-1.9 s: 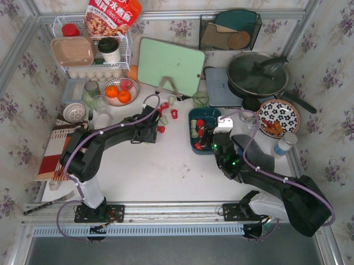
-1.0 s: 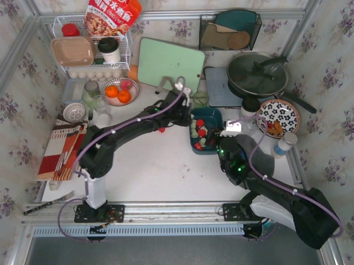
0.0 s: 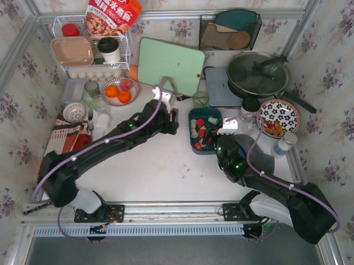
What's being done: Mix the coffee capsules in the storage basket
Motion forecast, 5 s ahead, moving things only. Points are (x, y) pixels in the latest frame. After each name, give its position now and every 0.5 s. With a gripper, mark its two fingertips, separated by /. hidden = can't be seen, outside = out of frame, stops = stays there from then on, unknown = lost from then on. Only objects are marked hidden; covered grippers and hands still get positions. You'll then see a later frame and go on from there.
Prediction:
red coffee capsule: hidden (160, 129) (160, 129) (160, 129) (164, 132) hidden hidden hidden hidden hidden (205, 120)
robot's left gripper: (164, 121)/(178, 125) (112, 137)/(129, 139) (86, 155)/(108, 158) (89, 155)/(111, 159) stops
robot's right gripper: (205, 129)/(219, 130) (193, 132)/(205, 129) (168, 124)/(177, 119) (154, 123)/(160, 119) (156, 130)/(162, 126) (158, 132)/(166, 126) (162, 135)/(166, 131) (165, 128)/(169, 125) (198, 120)/(204, 119) (202, 121)/(213, 122) (169, 118)/(180, 115)

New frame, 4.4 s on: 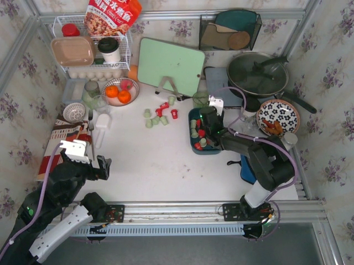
pale green coffee capsule: (164, 120) (164, 120) hidden hidden hidden (194, 124) (194, 124) hidden hidden hidden hidden
robot's right gripper: (205, 121)/(215, 122) (175, 118)/(187, 116) (160, 123)/(170, 119) (165, 122)/(168, 121) (167, 118)/(171, 117) (189, 117)/(193, 116) (196, 120)/(206, 120) (190, 117)/(201, 117) (169, 115)/(177, 113) (171, 114)/(179, 113) (173, 114)/(179, 113)

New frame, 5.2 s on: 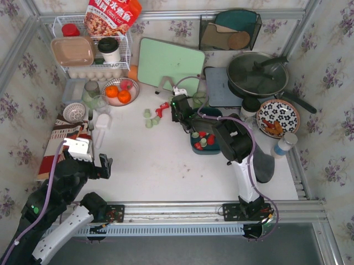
robot's left gripper: (90, 155)/(112, 159) (90, 155)/(112, 159) (92, 154)/(114, 158) (92, 152)/(115, 155) (112, 144)/(133, 145) (132, 128)/(151, 129) (144, 124)/(157, 126) (143, 122)/(152, 122) (144, 123)/(150, 123) stops
robot's right gripper: (174, 114)/(177, 113) (183, 108)/(187, 107) (211, 122)/(215, 123) (207, 123)/(218, 124) (210, 126)/(221, 127) stops

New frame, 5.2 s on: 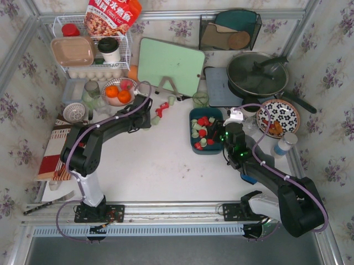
pale green coffee capsule: (146, 126) hidden hidden (198, 136) (214, 142) (214, 147) stops
robot's left gripper: (144, 125)/(148, 125) (146, 122)/(150, 122) (169, 129)/(173, 130) (200, 130)/(204, 132) (213, 138)/(217, 140) (210, 135)/(218, 139) (200, 129)/(208, 134) (171, 121)/(182, 124) (149, 114)/(161, 114) (151, 114)/(158, 115) (154, 117)/(159, 118)
robot's right gripper: (208, 127)/(219, 128) (208, 127)/(219, 128) (209, 126)/(219, 127) (212, 125)/(223, 127) (222, 125)/(233, 128) (223, 124)/(233, 127) (222, 125)/(233, 128) (220, 125)/(230, 128) stops

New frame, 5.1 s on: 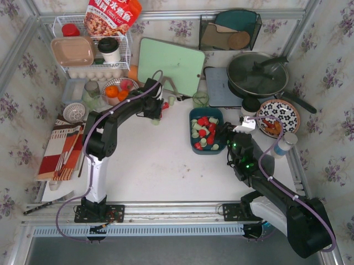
pale green coffee capsule: (155, 120) (157, 122) (159, 124) (175, 129) (192, 134) (202, 142) (207, 147) (207, 147) hidden hidden (207, 147)
robot's left gripper: (154, 118)/(159, 119) (157, 120)/(161, 120) (159, 122)/(163, 123) (166, 119)/(171, 120) (188, 125)/(192, 127) (207, 133)/(212, 135) (196, 127)/(205, 132) (156, 128)/(169, 133) (122, 139)/(138, 139) (117, 141)/(133, 140) (118, 142)/(133, 141)
robot's right gripper: (217, 125)/(228, 127) (217, 125)/(228, 127) (217, 125)/(228, 127) (217, 124)/(228, 127) (217, 124)/(228, 127) (218, 123)/(229, 126) (218, 124)/(228, 126) (212, 126)/(222, 127) (183, 121)/(193, 119) (162, 115)/(171, 112) (156, 116)/(165, 113)

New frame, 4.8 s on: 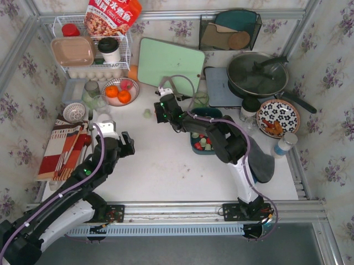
robot's left gripper: (117, 142)/(133, 140) (118, 142)/(133, 141) (118, 143)/(133, 141) (121, 143)/(137, 142) (123, 143)/(138, 142) (122, 139)/(140, 138) (134, 121)/(148, 119) (140, 113)/(150, 113) (142, 110)/(151, 109) (143, 115)/(149, 115) (146, 118)/(151, 117)
robot's right gripper: (158, 115)/(166, 113) (158, 114)/(163, 113) (164, 115)/(168, 113) (194, 127)/(199, 126) (213, 138)/(219, 138) (210, 135)/(221, 135) (204, 137)/(215, 136) (202, 136)/(213, 135) (201, 136)/(211, 135) (200, 136)/(211, 134) (197, 138)/(207, 136)

